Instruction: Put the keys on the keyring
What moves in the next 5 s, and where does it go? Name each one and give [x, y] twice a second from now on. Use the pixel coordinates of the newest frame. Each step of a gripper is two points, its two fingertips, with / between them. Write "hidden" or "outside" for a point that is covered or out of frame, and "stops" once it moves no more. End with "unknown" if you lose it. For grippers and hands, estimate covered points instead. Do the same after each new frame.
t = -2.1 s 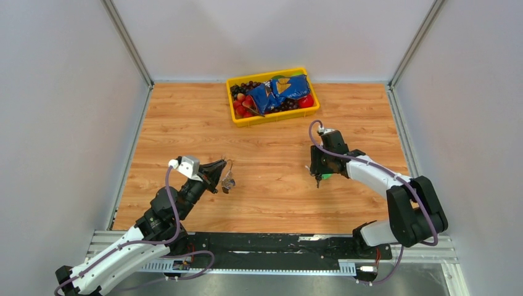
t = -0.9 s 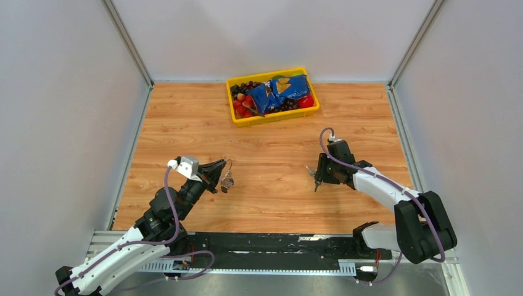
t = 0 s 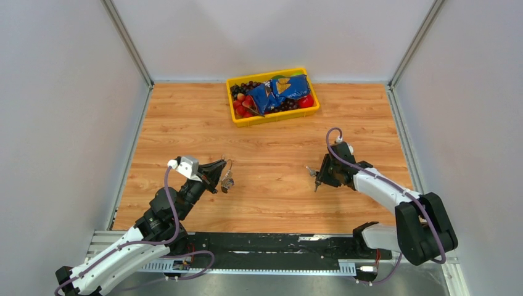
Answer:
keyring with keys: [228, 177] [228, 177] [229, 178] [230, 179] [233, 181] [238, 188] [240, 193] [240, 197] stops
key with green tag: [322, 179] [320, 181] [313, 180] [305, 177] [292, 179] [262, 194] [244, 198] [239, 195] stops
robot's left gripper: [224, 160]/[224, 160] [224, 160]/[224, 160] [224, 160]/[224, 160] [225, 161]/[225, 161] [232, 164]/[232, 164] [238, 171]/[238, 171] [238, 177]/[238, 177] [239, 182]/[239, 182] stops
robot's right gripper: [317, 178]/[323, 181] [318, 180]/[321, 181] [320, 180]/[320, 180] [317, 176]/[317, 176] [292, 178]/[292, 178] [262, 195]/[262, 195] [243, 193]/[243, 193] [239, 189]/[239, 189] stops

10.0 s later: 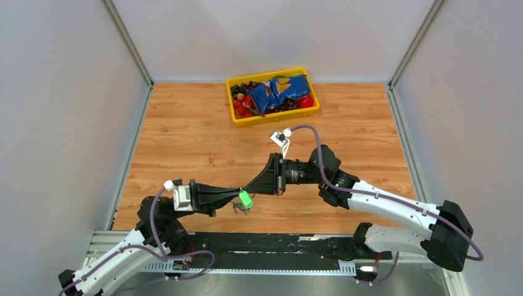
keyring with keys: [242, 203] [245, 210] [244, 204] [241, 201] [241, 198] [239, 195] [236, 192] [230, 181] stops
key with green tag: [245, 198] [244, 191] [248, 183] [253, 192] [247, 195] [241, 193] [237, 187] [231, 183] [227, 176] stops
robot's left gripper: [243, 190]/[243, 190] [246, 197]/[246, 197] [243, 192]/[243, 192] [238, 187]/[238, 187] [238, 184]/[238, 184] [237, 180]/[237, 180] [233, 176]/[233, 176] [224, 165]/[224, 165] stops
robot's right gripper: [244, 188]/[244, 188] [243, 180]/[243, 180] [256, 179]/[256, 179] [257, 188]/[257, 188] [248, 192]/[248, 192] [244, 188]/[244, 188] [240, 181]/[240, 181] [234, 177]/[234, 177] [229, 170]/[229, 170] [228, 168]/[228, 168] [228, 166]/[228, 166]

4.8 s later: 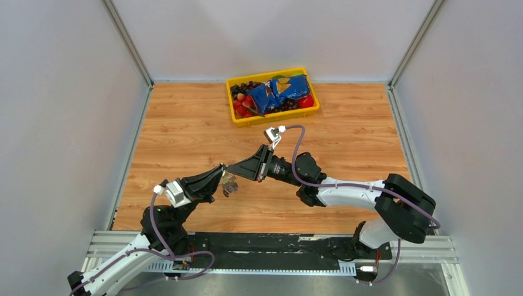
keyring with keys: [230, 181] [230, 182] [230, 182] [231, 183] [232, 187] stops
key with green tag: [224, 173] [226, 175] [226, 176] [233, 180] [275, 203] [322, 211] stops
robot's left gripper: [224, 165]/[224, 165] [224, 166]/[224, 166] [225, 166]/[225, 166] [225, 167]/[225, 167] [228, 170]/[228, 170] [232, 170]/[232, 170] [237, 168]/[237, 168] [240, 170]/[240, 170] [240, 170]/[240, 170] [238, 170]/[238, 170] [232, 168]/[232, 168]
robot's right gripper: [228, 167]/[228, 167] [228, 167]/[228, 167] [226, 167]/[226, 167] [227, 167]/[227, 167] [237, 164]/[237, 164] [248, 157]/[251, 155] [238, 162]/[243, 156] [233, 168]/[237, 163] [235, 166]/[236, 165] [234, 167]/[234, 167] [230, 169]/[230, 169]

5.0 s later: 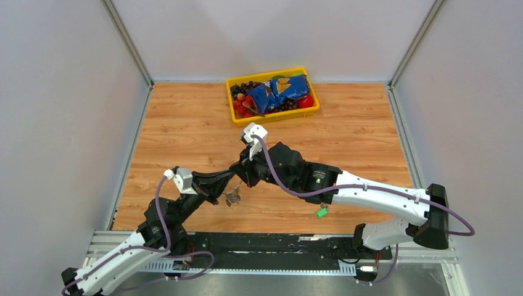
keyring with keys: [234, 190] [235, 191] [222, 178] [229, 184] [233, 188] [235, 191] [236, 191] [236, 194] [236, 193] [233, 186] [236, 190]
robot's left gripper: [232, 169]/[232, 169] [231, 169]/[231, 169] [214, 157]/[214, 157] [228, 164]/[228, 164] [236, 171]/[236, 171] [237, 172]/[237, 172] [236, 172]/[236, 172] [236, 174]/[236, 174] [235, 174]/[235, 174] [231, 167]/[231, 167] [232, 167]/[232, 167]
robot's right gripper: [230, 169]/[230, 169] [232, 175]/[232, 175] [233, 204]/[233, 204] [234, 186]/[243, 177] [228, 173]/[235, 166] [230, 173]/[233, 171] [235, 173]/[235, 173] [235, 177]/[235, 177] [234, 179]/[234, 179] [231, 193]/[236, 187] [235, 168]/[247, 159]

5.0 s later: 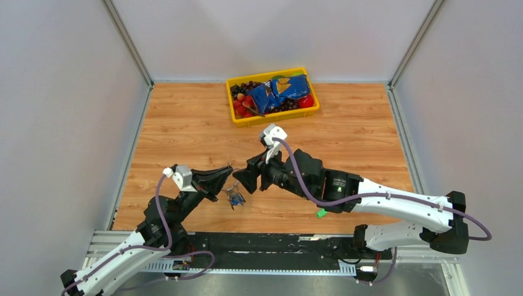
robot's left gripper: [231, 167]/[231, 167] [238, 172]/[238, 172] [239, 172]/[239, 172] [239, 172]/[239, 172] [239, 172]/[239, 172] [234, 172]/[234, 172] [232, 172]/[232, 172] [220, 162]/[220, 162] [229, 165]/[229, 165] [236, 168]/[236, 168] [237, 168]/[237, 168]
robot's right gripper: [234, 172]/[247, 162] [230, 169]/[238, 163] [235, 171]/[239, 168] [236, 169]/[239, 167] [237, 169]/[237, 169] [234, 172]/[234, 172] [232, 174]/[232, 174] [234, 198]/[234, 198] [267, 183]/[277, 179] [303, 188]/[315, 189] [311, 178]/[321, 179]

